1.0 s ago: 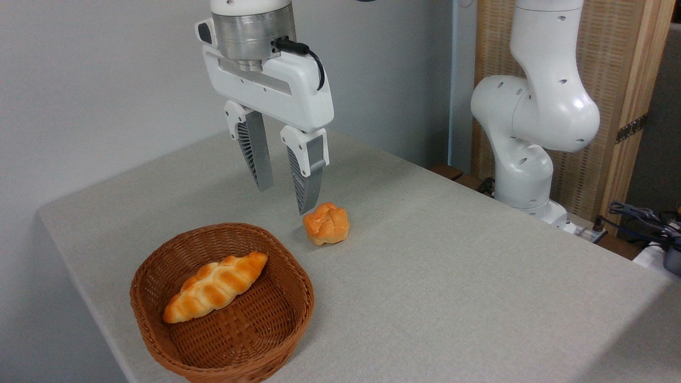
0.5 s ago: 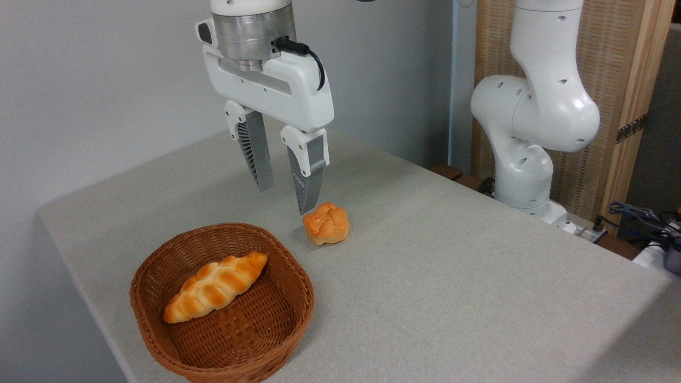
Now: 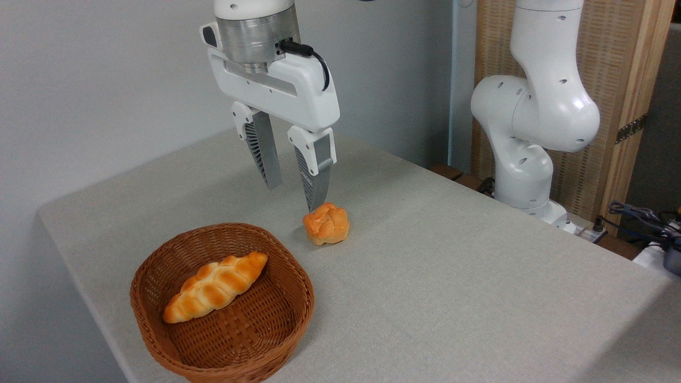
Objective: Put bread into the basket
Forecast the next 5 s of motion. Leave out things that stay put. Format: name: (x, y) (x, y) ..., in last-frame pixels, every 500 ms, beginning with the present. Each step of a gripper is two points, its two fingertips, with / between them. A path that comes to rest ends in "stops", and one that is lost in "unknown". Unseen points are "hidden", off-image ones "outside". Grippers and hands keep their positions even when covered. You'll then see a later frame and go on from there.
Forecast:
round bread roll: (327, 224) (327, 224) (327, 224) (327, 224) (327, 224) (327, 225) (329, 226) (327, 226) (311, 228) (272, 232) (233, 235)
robot gripper: (275, 187)/(315, 212) (303, 179)/(338, 200) (318, 191)/(346, 213) (317, 198)/(343, 221) (315, 202)/(340, 227) (316, 207)/(340, 232) (322, 211)/(342, 234) (323, 215)/(339, 230) (310, 217)/(323, 228) (272, 218)/(286, 230) (234, 218)/(249, 232)

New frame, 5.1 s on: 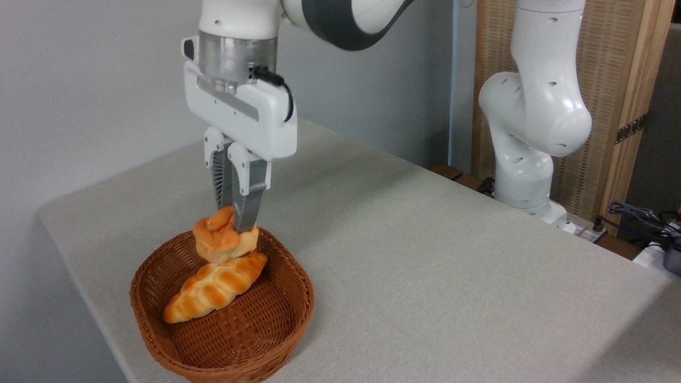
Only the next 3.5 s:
round bread roll: (226, 236) (227, 271) (198, 317) stops
robot gripper: (227, 218)/(242, 232) (227, 253)/(244, 270) (225, 259)/(250, 281) (222, 232)/(253, 256) (230, 200)/(264, 224) (239, 181)/(275, 204) (247, 180)/(285, 203) (255, 180)/(296, 202)

